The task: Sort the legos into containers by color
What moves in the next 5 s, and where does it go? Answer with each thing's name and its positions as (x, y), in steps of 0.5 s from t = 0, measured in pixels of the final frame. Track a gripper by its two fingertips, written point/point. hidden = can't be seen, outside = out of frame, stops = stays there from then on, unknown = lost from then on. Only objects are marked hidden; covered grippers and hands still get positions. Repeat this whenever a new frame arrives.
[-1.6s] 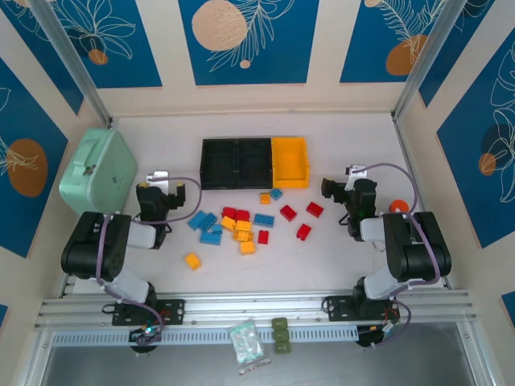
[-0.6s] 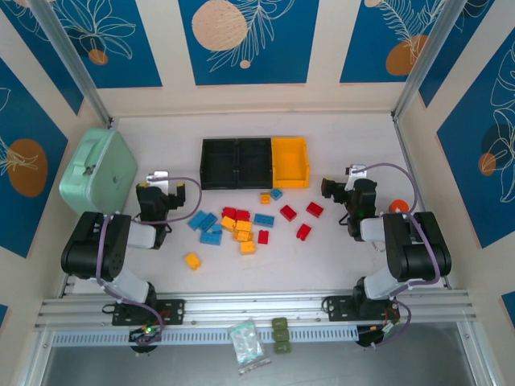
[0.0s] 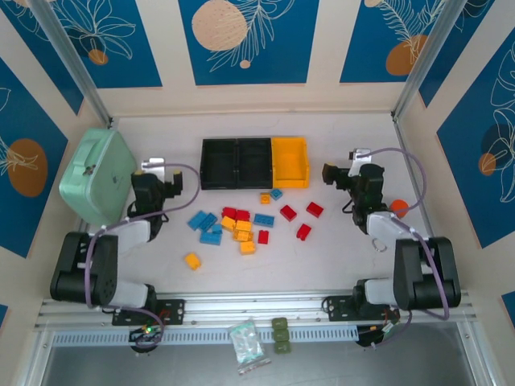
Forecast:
red lego brick: (288, 212) (288, 212) (288, 212) (288, 213) (288, 210) (288, 193) (287, 175) (288, 166) (290, 171) stops
robot's left gripper: (145, 173)/(174, 173) (159, 172)/(183, 164) (189, 216)/(204, 211) (198, 231)/(212, 226) (199, 232)/(214, 227) (205, 232)/(219, 228) (218, 222)/(234, 220) (217, 222)/(233, 220) (215, 222)/(231, 220) (201, 229)/(219, 226) (177, 261)/(199, 254)
robot's right gripper: (331, 165)/(358, 166) (341, 162)/(359, 174) (296, 197)/(311, 199) (281, 210)/(298, 207) (283, 212)/(291, 210) (284, 179)/(291, 178) (286, 159)/(293, 160) (284, 165)/(293, 166) (284, 164)/(296, 164) (287, 190)/(300, 190) (276, 218)/(289, 218)

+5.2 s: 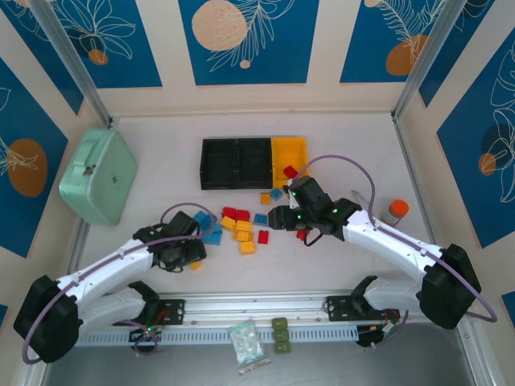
yellow lego brick: (192, 261) (197, 251) (217, 222) (246, 184) (257, 171) (257, 173) (257, 175) (257, 175) (257, 175) hidden hidden
robot's left gripper: (181, 261)/(199, 254) (189, 254)/(197, 252) (211, 218)/(219, 217) (248, 171)/(255, 171) (255, 162)/(262, 162) (250, 161)/(263, 162) (238, 166)/(254, 167) (211, 220)/(227, 221) (208, 229)/(223, 228) (207, 232)/(223, 231) (207, 234)/(223, 232)
robot's right gripper: (272, 220)/(285, 219) (270, 222)/(283, 222) (273, 222)/(286, 222) (284, 211)/(296, 213) (289, 213)/(301, 215) (293, 214)/(305, 216) (294, 218)/(307, 221) (275, 212)/(289, 211) (261, 206)/(276, 203) (260, 208)/(276, 207) (261, 200)/(272, 200)

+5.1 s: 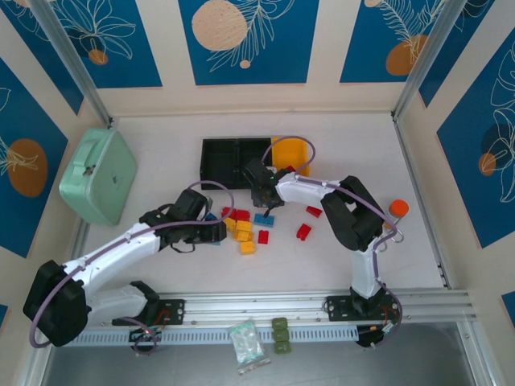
robot's left gripper: (207, 234)/(223, 232) (209, 233)/(225, 231) (210, 229)/(225, 228) (209, 230)/(224, 229) (209, 231)/(224, 229) (213, 230)/(228, 228) (213, 230)/(228, 228) (213, 231)/(228, 229) (213, 231)/(228, 229) (212, 231)/(227, 229) (192, 229)/(208, 225)
robot's right gripper: (262, 200)/(271, 199) (263, 198)/(271, 198) (254, 168)/(261, 168) (249, 164)/(259, 165) (249, 168)/(262, 168) (272, 196)/(288, 196) (271, 201)/(288, 202) (269, 192)/(286, 194) (273, 192)/(283, 193) (272, 194)/(282, 195) (233, 172)/(243, 171)

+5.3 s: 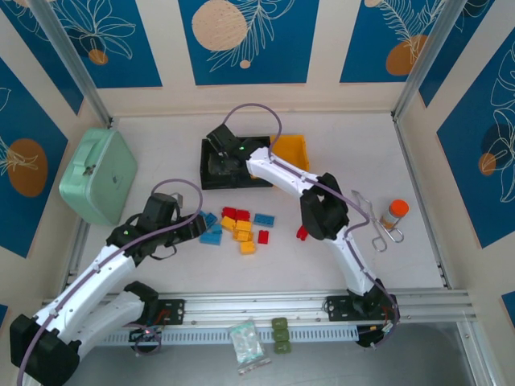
long blue lego brick: (197, 220) (197, 220) (197, 220) (197, 220) hidden (197, 220) (198, 220) (197, 220) (204, 193) (214, 170) (219, 163)
robot's left gripper: (186, 229)/(201, 224) (186, 231)/(201, 225) (187, 232)/(202, 227) (186, 237)/(204, 231) (184, 229)/(209, 215) (186, 227)/(208, 208) (188, 229)/(208, 211) (188, 227)/(202, 215) (192, 196)/(206, 182) (207, 171)/(220, 159) (210, 171)/(226, 156)
robot's right gripper: (217, 167)/(227, 166) (213, 166)/(228, 164) (229, 167)/(244, 166) (265, 209)/(282, 208) (274, 226)/(291, 226) (272, 224)/(289, 225) (274, 223)/(290, 224) (274, 223)/(290, 225) (266, 224)/(283, 224) (255, 216)/(271, 215) (256, 214)/(271, 213)

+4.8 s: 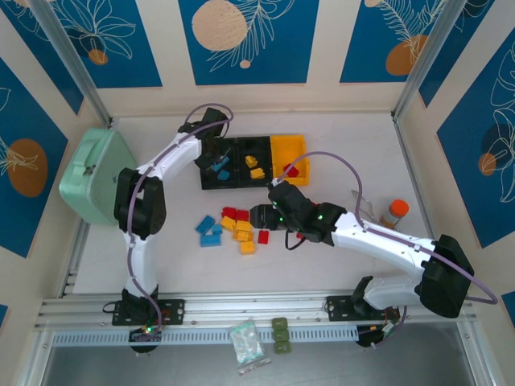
long blue lego brick: (205, 224) (205, 224) (205, 224) (205, 224) (205, 224) (206, 225) (208, 210) (212, 184) (218, 165) (217, 167) (215, 173)
robot's left gripper: (210, 168)/(224, 154) (209, 170)/(226, 156) (194, 199)/(215, 190) (185, 238)/(207, 223) (192, 232)/(211, 214) (197, 233)/(214, 218) (198, 227)/(211, 216) (201, 191)/(213, 179) (210, 169)/(223, 158) (207, 172)/(222, 158) (203, 170)/(221, 156)
robot's right gripper: (255, 215)/(271, 214) (256, 213)/(272, 213) (265, 220)/(280, 219) (261, 227)/(277, 225) (261, 226)/(276, 225) (266, 227)/(282, 226) (267, 227)/(283, 226) (247, 218)/(263, 216) (248, 208)/(264, 207) (254, 207)/(269, 207) (261, 208)/(276, 207)

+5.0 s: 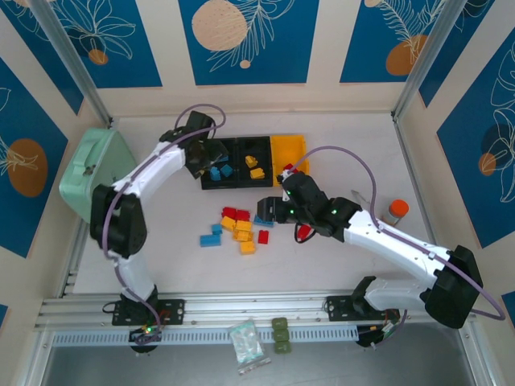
red lego brick: (303, 232) (303, 232) (303, 232) (303, 232) hidden (291, 162) (289, 157) hidden (281, 154) stops
robot's left gripper: (203, 170)/(221, 156) (196, 200)/(215, 192) (210, 228)/(227, 226) (218, 229)/(235, 228) (220, 227)/(237, 226) (228, 205)/(246, 203) (230, 204)/(248, 202) (228, 208)/(246, 206) (237, 219)/(255, 220) (255, 226)/(272, 231) (255, 225)/(272, 230)
robot's right gripper: (261, 208)/(276, 208) (275, 217)/(291, 218) (301, 226)/(318, 232) (299, 232)/(312, 236) (296, 209)/(304, 211) (291, 165)/(299, 168) (285, 154)/(295, 158) (283, 160)/(295, 163) (297, 186)/(314, 190) (306, 202)/(324, 208) (309, 206)/(322, 210)

